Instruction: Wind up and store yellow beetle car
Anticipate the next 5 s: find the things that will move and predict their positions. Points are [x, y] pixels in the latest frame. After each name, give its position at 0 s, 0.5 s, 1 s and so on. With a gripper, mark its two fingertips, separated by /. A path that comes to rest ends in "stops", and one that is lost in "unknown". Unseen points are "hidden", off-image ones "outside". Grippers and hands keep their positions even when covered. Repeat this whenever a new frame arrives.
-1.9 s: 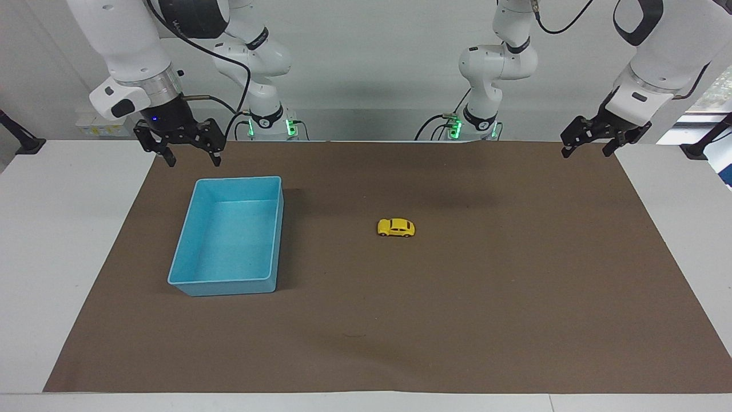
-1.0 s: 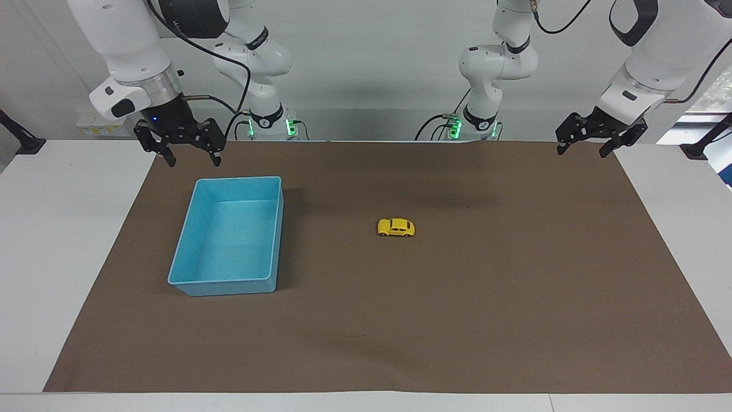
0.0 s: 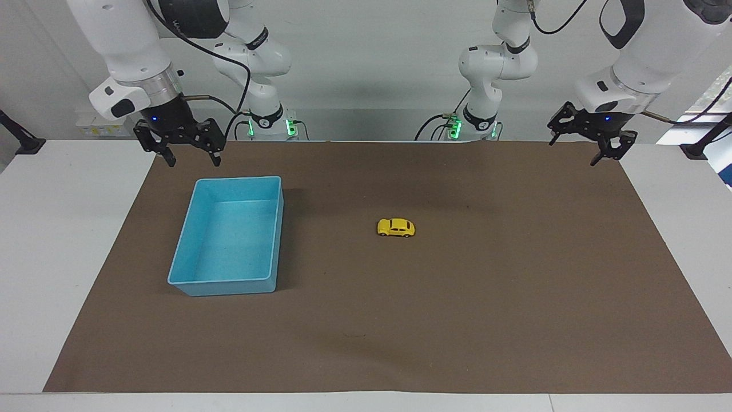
robot's left gripper: [555, 143]/[594, 161] [523, 134]/[557, 156] [494, 150]/[525, 174] [456, 169]/[480, 194] [415, 199]/[429, 226] [402, 204]/[409, 229] [389, 210]/[394, 234] [392, 213]/[397, 234] [395, 219]/[397, 230] stops

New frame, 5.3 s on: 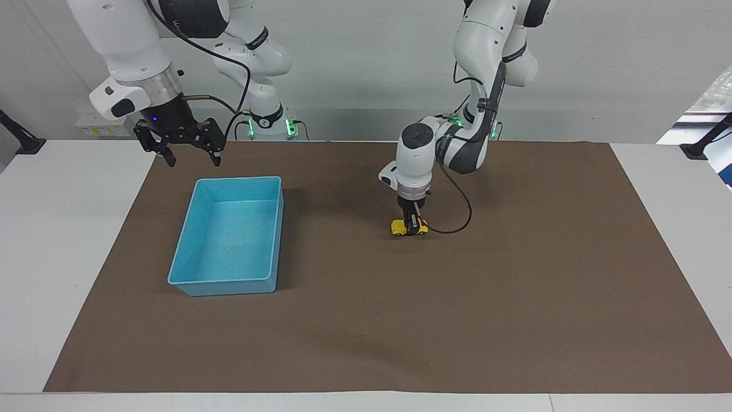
yellow beetle toy car: [409, 228] [430, 230] [448, 232] [428, 233] [394, 234] [305, 241] [299, 240] stops
robot's left gripper: [408, 222]/[411, 234] [428, 224]/[431, 236] [446, 227]/[450, 239] [455, 223]/[463, 245] [473, 215]/[487, 241] [496, 222]/[529, 238] [530, 216]/[567, 219] [551, 184]/[590, 186] [554, 169]/[594, 171] stops
robot's right gripper: [174, 163]/[216, 163] [174, 163]/[216, 163] [174, 163]/[216, 163] [174, 163]/[216, 163] [174, 163]/[216, 163] [174, 163]/[216, 163] [174, 163]/[216, 163] [174, 163]/[216, 163] [176, 163]/[218, 163] [199, 165]/[240, 153] [245, 189]/[274, 166]

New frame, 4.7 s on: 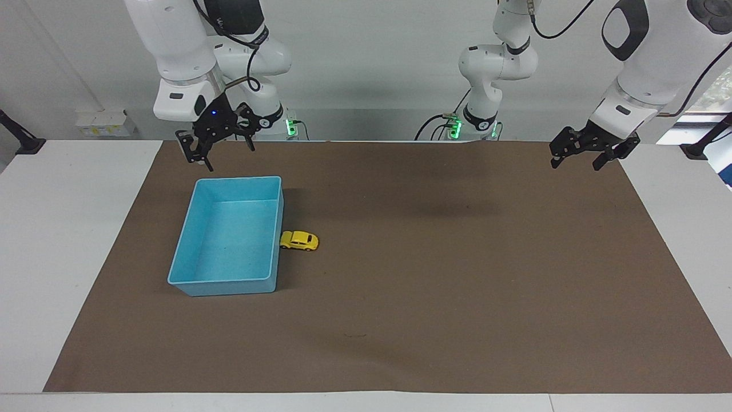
yellow beetle toy car: [299, 240] [299, 240] [299, 240] [299, 240] [299, 240] [299, 240] [305, 245] [320, 240] [305, 220] [264, 216] [235, 215]
robot's right gripper: [212, 168]/[250, 150] [268, 203]/[292, 178] [281, 224]/[294, 199] [288, 240]/[298, 214] [296, 250]/[305, 225] [297, 248]/[303, 230] [301, 249]/[305, 238] [319, 246]/[323, 234] [305, 224]/[309, 212] [262, 219]/[265, 206] [228, 217]/[231, 204]

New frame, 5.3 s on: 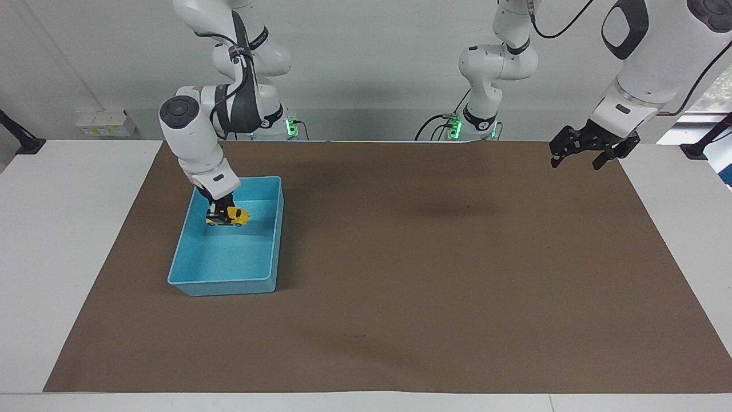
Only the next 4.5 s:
yellow beetle toy car: [228, 216] [229, 221] [233, 230] stops
robot's right gripper: [227, 221]/[231, 209] [229, 226]/[233, 213] [233, 233]/[236, 221] [234, 237]/[239, 221] [231, 239]/[241, 213] [220, 231]/[241, 205] [195, 197]/[231, 179] [185, 181]/[226, 174] [183, 176]/[223, 176] [178, 175]/[218, 176]

